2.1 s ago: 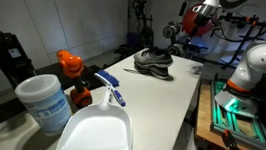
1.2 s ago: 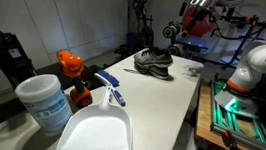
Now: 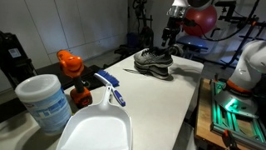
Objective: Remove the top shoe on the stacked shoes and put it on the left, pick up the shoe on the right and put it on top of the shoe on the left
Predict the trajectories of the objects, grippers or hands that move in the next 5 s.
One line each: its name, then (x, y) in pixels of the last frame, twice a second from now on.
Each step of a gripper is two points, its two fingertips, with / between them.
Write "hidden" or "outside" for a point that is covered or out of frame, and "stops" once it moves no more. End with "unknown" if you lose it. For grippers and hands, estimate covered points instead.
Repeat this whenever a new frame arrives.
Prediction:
gray running shoe: (153, 58) (151, 64) (148, 70) (144, 75) stops
gripper: (169, 46)/(163, 47) (165, 49)/(162, 50) (164, 48)/(160, 49) (162, 46)/(156, 46) (161, 47)/(155, 47) (160, 47)/(154, 48) (156, 57)/(151, 62) (154, 62)/(148, 68) (156, 62)/(150, 66) (156, 63)/(150, 67) (159, 63)/(153, 68)

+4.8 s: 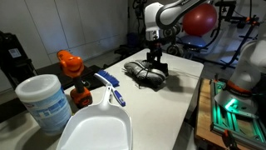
gray running shoe: (145, 74) (145, 74) (145, 74) (146, 73) (148, 75) (150, 75) stops
gray running shoe: (152, 69) (152, 69) (153, 68) (157, 66) (163, 64) (167, 62) stops
gripper: (158, 63)/(152, 68) (158, 64)/(152, 68) (158, 67)/(155, 69) (161, 66)/(160, 67) (167, 64)/(167, 65) (169, 62)/(168, 62) (169, 57)/(166, 59) (170, 44)/(164, 47) (164, 50)/(158, 54) (160, 60)/(152, 66) (160, 62)/(151, 69)

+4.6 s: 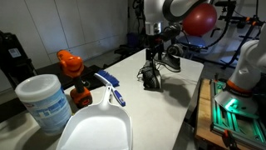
gripper: (159, 60)/(152, 66) (160, 64)/(151, 71) (156, 67)/(146, 75) (151, 70)/(141, 77) (154, 73)/(145, 80) (157, 74)/(152, 79) (151, 66)/(150, 67) (152, 67)/(151, 68) (154, 68)/(153, 69) (158, 60)/(154, 66) (161, 54)/(155, 62)

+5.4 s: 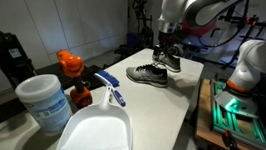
gray running shoe: (167, 62) (167, 62) (167, 62) (167, 62) (167, 62) (166, 62) (166, 61) (165, 59) (164, 51) (161, 47) (160, 47)
gripper: (164, 54)/(157, 60) (176, 55)/(169, 60) (178, 56)/(170, 60) (185, 52)/(177, 56) (184, 52)/(175, 55) (179, 58)/(173, 60) (175, 60)/(173, 61) (175, 58)/(174, 58) (174, 48)/(174, 48) (172, 45)/(171, 45) (171, 41)/(170, 42)

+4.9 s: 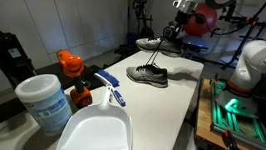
gray running shoe: (160, 46) (158, 47) (154, 51) (151, 56) (147, 61) (146, 62) (147, 60) (148, 62) stops
gripper: (171, 43)/(171, 43) (169, 43)/(169, 43) (164, 47)/(164, 48) (159, 53)/(158, 53) (157, 58)/(156, 58) (156, 58)/(156, 59) (158, 56)/(157, 57) (158, 58)/(157, 58) (159, 57)/(158, 59) (161, 54)/(156, 59) (160, 52)/(156, 57)

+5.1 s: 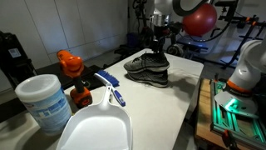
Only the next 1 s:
gripper: (160, 52)/(155, 57) (157, 42)/(152, 46) (167, 29)/(162, 30)

